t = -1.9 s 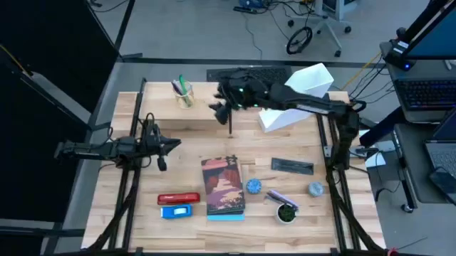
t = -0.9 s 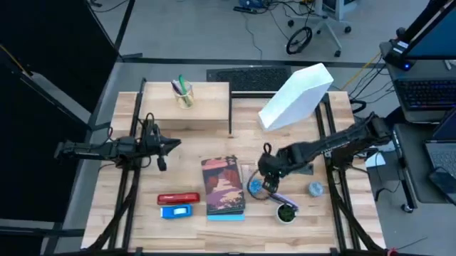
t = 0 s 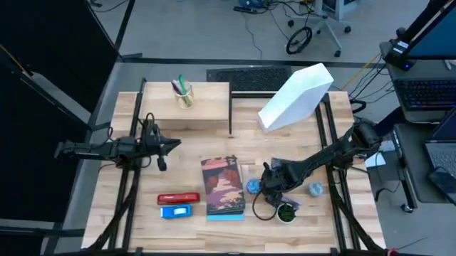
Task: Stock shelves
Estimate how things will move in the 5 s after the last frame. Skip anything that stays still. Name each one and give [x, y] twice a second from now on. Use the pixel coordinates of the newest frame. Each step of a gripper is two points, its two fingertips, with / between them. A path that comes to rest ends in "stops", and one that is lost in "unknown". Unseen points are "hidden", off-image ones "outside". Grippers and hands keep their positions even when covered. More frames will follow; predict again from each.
purple pen: [286, 198] [286, 197] [285, 195] [284, 194] [284, 194] hidden hidden hidden [283, 192] [281, 191] [279, 191]

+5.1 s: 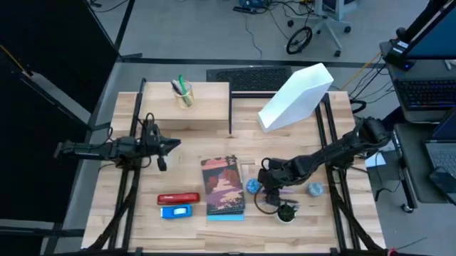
purple pen: [279, 191] [280, 190] [282, 190] [283, 188] hidden hidden [226, 112] [192, 93] [185, 85] [184, 91] [184, 94]
right gripper: [276, 193]/[278, 186] [275, 192]/[277, 187] [276, 191]/[277, 187] [276, 188]/[277, 185] [264, 169]/[266, 166] [242, 139]/[243, 135] [213, 100]/[214, 97] [184, 80]/[185, 78] [178, 70]/[180, 68] [179, 80]/[184, 73] [209, 89]/[214, 79]

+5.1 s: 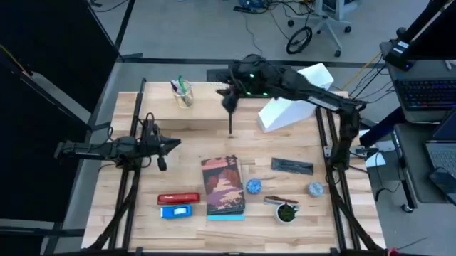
small plant in white pot: [286, 213] [286, 213] [286, 213] [286, 213] [286, 213] hidden hidden hidden hidden hidden [257, 164]
right gripper: [217, 91]/[222, 80] [231, 124]/[234, 113] [244, 157]/[247, 146] [258, 182]/[261, 171] [272, 202]/[275, 190] [279, 210]/[280, 196] [284, 214]/[282, 199] [289, 218]/[284, 201] [289, 220]/[284, 203] [281, 204]/[278, 189] [255, 168]/[258, 154]

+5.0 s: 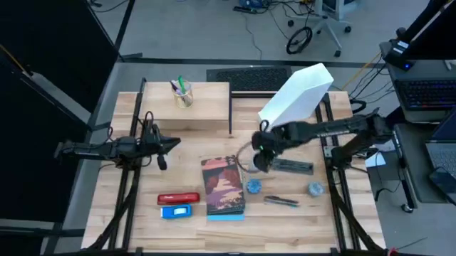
small plant in white pot: [257, 164] [253, 149] [248, 134] [246, 127] stops
white file holder: [296, 97] [296, 97] [296, 97] [296, 97] [296, 97] [297, 98] [298, 98] [300, 99] [302, 102] [304, 106] [304, 106]
right gripper: [255, 168]/[258, 154] [250, 153]/[254, 139] [246, 138]/[250, 124] [243, 131]/[248, 117] [243, 130]/[248, 114] [249, 131]/[255, 116] [260, 134]/[265, 121] [271, 137]/[275, 126] [274, 141]/[279, 130] [278, 144]/[282, 135] [279, 148]/[282, 139]

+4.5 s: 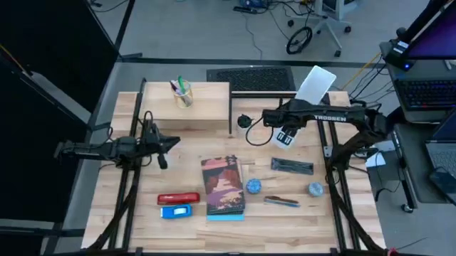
right gripper: [278, 144]/[282, 135] [279, 148]/[282, 139] [279, 152]/[282, 144] [280, 149]/[283, 141] [282, 145]/[285, 137] [281, 147]/[285, 138] [276, 157]/[281, 145] [282, 161]/[285, 148] [290, 165]/[290, 151] [291, 161]/[292, 147] [286, 187]/[287, 174]

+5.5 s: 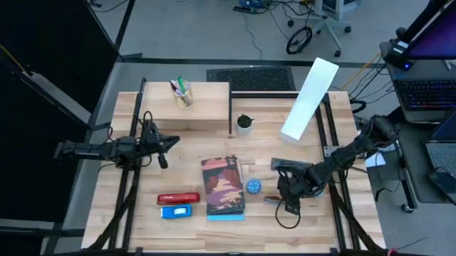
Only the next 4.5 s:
brown pen: [281, 200] [283, 197] [284, 193] [283, 195] [282, 196] [278, 192] [261, 171] [244, 135] [220, 99] [189, 79]
light blue pen: [281, 203] [280, 208] [278, 213] stops
right gripper: [291, 204]/[293, 191] [290, 202]/[292, 192] [289, 201]/[292, 194] [289, 199]/[291, 196] [289, 200]/[290, 197] [284, 196]/[286, 193] [263, 175]/[265, 172] [243, 139]/[244, 136] [219, 105]/[220, 102] [188, 83]/[189, 80]

